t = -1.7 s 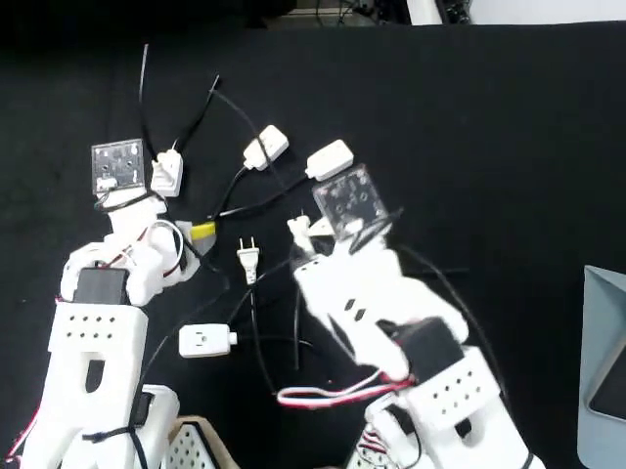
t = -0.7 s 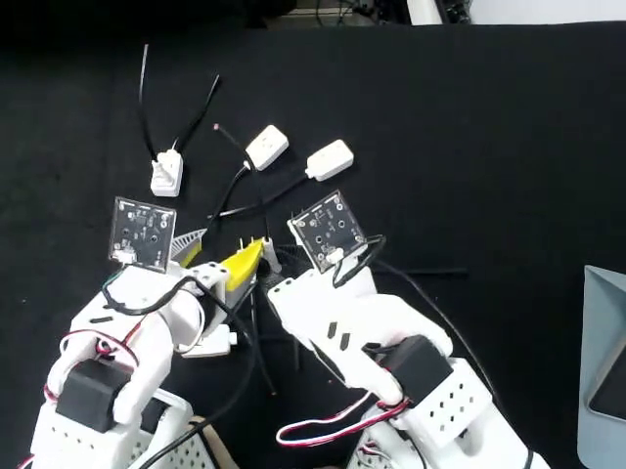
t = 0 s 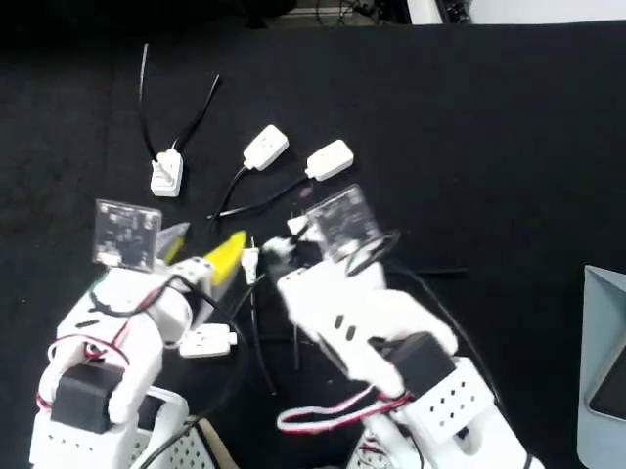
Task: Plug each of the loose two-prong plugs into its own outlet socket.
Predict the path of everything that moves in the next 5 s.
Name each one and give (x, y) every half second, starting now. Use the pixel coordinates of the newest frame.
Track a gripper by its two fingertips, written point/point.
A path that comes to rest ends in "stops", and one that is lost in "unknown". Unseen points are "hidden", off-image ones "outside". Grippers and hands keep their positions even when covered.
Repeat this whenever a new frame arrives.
white two-prong plug with black cord: (278, 246) (342, 213) (393, 186) (393, 186) (393, 186) (393, 188) (392, 190) (379, 193) (324, 218) (268, 232) (222, 232)
white outlet socket with black cord: (330, 160) (330, 160) (330, 160) (330, 160) (322, 162) (282, 169) (242, 177) (205, 227) (199, 254) (195, 271) (195, 271)
left gripper: (245, 233)/(190, 224) (273, 214)/(230, 200) (299, 196)/(267, 180) (307, 191)/(286, 175) (300, 192)/(289, 176) (262, 187)/(252, 174) (224, 182)/(215, 172) (183, 235)/(173, 224) (174, 278)/(158, 263) (160, 304)/(136, 292) (143, 303)/(110, 298)
right gripper: (269, 253)/(285, 244) (332, 217)/(347, 213) (382, 189)/(397, 188) (382, 189)/(397, 188) (382, 189)/(397, 188) (382, 191)/(397, 190) (381, 192)/(396, 191) (369, 197)/(383, 194) (314, 224)/(329, 219) (259, 239)/(274, 232) (215, 241)/(228, 232)

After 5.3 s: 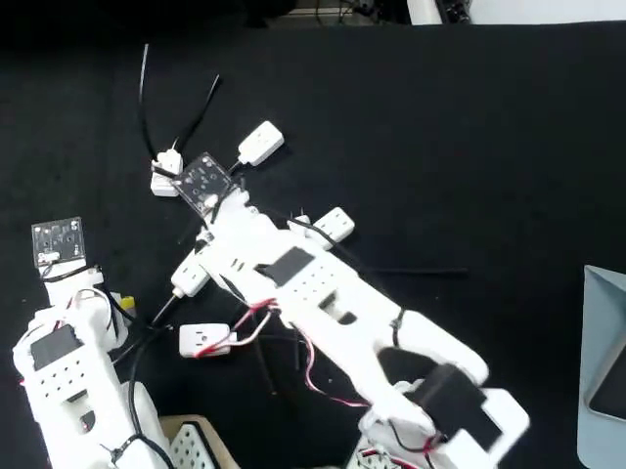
white two-prong plug with black cord: (205, 236) (200, 240) (196, 244) (200, 252) (201, 256) (203, 257) (241, 211) (303, 134) hidden (365, 140) (365, 140)
white outlet socket with black cord: (195, 271) (195, 271) (195, 271) (196, 276) (197, 277) (197, 278) (229, 229) (282, 147) (342, 140) (352, 148) (351, 149)
left gripper: (134, 301)/(103, 297) (134, 301)/(103, 297) (134, 301)/(103, 297) (134, 301)/(103, 297) (134, 301)/(103, 297) (136, 303)/(105, 298) (137, 302)/(106, 298) (136, 301)/(106, 297) (138, 303)/(106, 298) (152, 294)/(118, 289) (185, 249)/(152, 242)
right gripper: (199, 245)/(211, 236) (194, 248)/(207, 240) (191, 252)/(204, 243) (195, 259)/(208, 250) (197, 261)/(210, 252) (199, 262)/(211, 253) (237, 216)/(250, 209) (299, 139)/(314, 134) (355, 132)/(368, 131) (364, 139)/(382, 140) (367, 164)/(391, 165)

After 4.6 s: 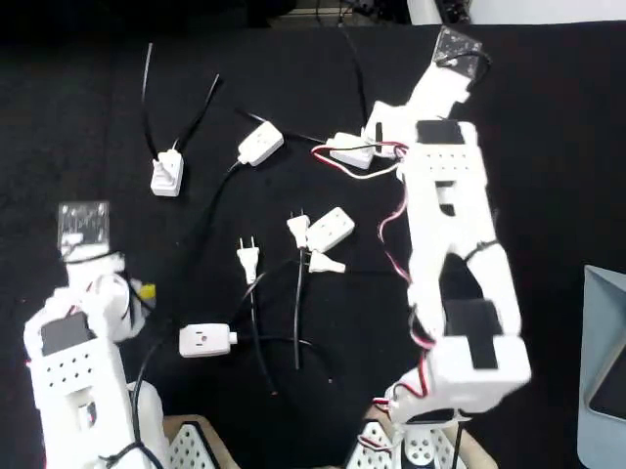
white outlet socket with black cord: (260, 144) (260, 144) (260, 144) (260, 144) (255, 149) (240, 181) (229, 210) (201, 248) (188, 261) (187, 259) (183, 255)
left gripper: (155, 291)/(121, 287) (193, 238)/(160, 231) (230, 186)/(199, 174) (242, 181)/(217, 167) (243, 179)/(231, 167) (235, 187)/(224, 177) (218, 220)/(206, 209) (190, 265)/(178, 254) (183, 282)/(165, 267) (189, 277)/(165, 257) (190, 267)/(165, 247)
right gripper: (364, 141)/(383, 142) (368, 170)/(393, 171) (372, 198)/(403, 199) (370, 202)/(401, 205) (370, 205)/(401, 208) stops

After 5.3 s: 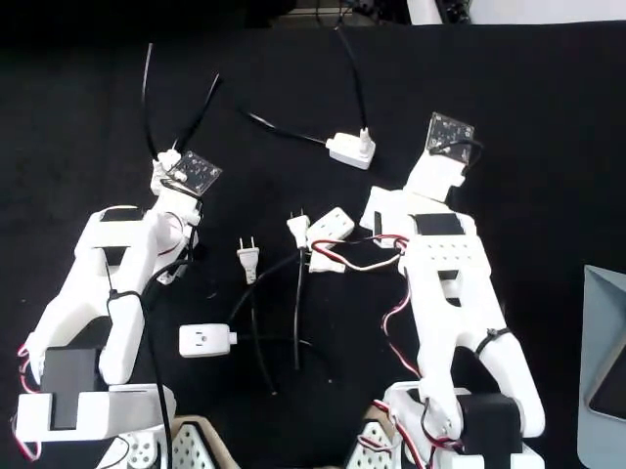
white outlet socket with black cord: (178, 251) (174, 250) hidden (152, 252) (150, 254) (153, 256) (153, 256) (151, 249) (154, 255) (191, 279) (188, 289)
left gripper: (187, 262)/(162, 243) (174, 262)/(152, 238) (163, 266)/(141, 239) (159, 274)/(136, 246) (155, 274)/(130, 248) (153, 274)/(132, 246) (164, 272)/(140, 245) (167, 260)/(143, 240) (171, 268)/(149, 245) (200, 287)/(177, 264) (211, 310)/(184, 281)

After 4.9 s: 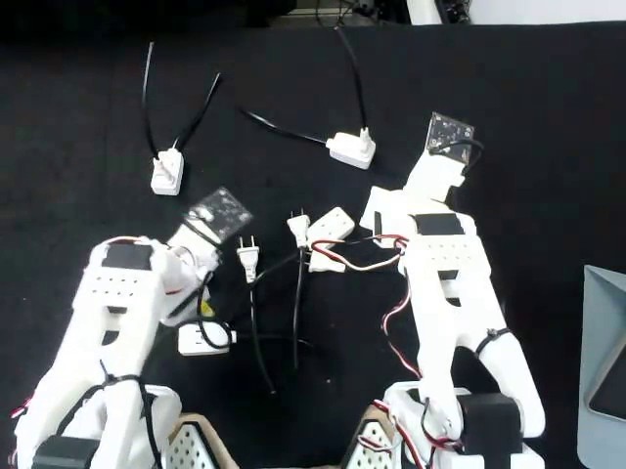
white outlet socket with black cord: (189, 292) (184, 277) (183, 276) (171, 267) (160, 261) (162, 264) stops
left gripper: (212, 315)/(185, 284) (208, 290)/(182, 266) (202, 290)/(178, 267) (195, 280)/(166, 259) (183, 265)/(149, 251) (174, 271)/(139, 261) (165, 278)/(128, 272) (168, 285)/(132, 279) stops
right gripper: (370, 209)/(401, 212) (370, 209)/(401, 212) (370, 209)/(401, 212) (370, 209)/(401, 212) (365, 212)/(396, 215) (341, 225)/(373, 227) (317, 237)/(349, 240) (332, 248)/(362, 256) (339, 253)/(369, 268) (347, 251)/(375, 270) (361, 252)/(388, 273)

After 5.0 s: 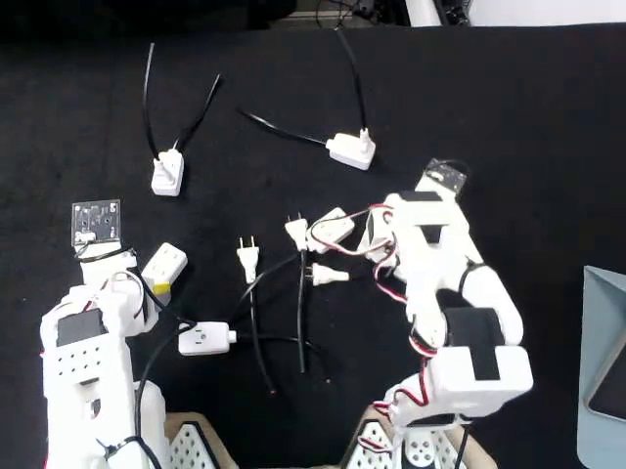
white two-prong plug with black cord: (329, 275) (357, 286) (370, 289) (368, 288) (368, 288) (366, 292) (367, 294) (369, 297) (370, 303) stops
right gripper: (361, 252)/(388, 273) (380, 244)/(406, 253) (390, 234)/(418, 236) (356, 276)/(385, 278) (352, 281)/(382, 286) (351, 286)/(381, 290) (354, 288)/(380, 292) (360, 294)/(379, 295) (361, 299)/(379, 299) stops

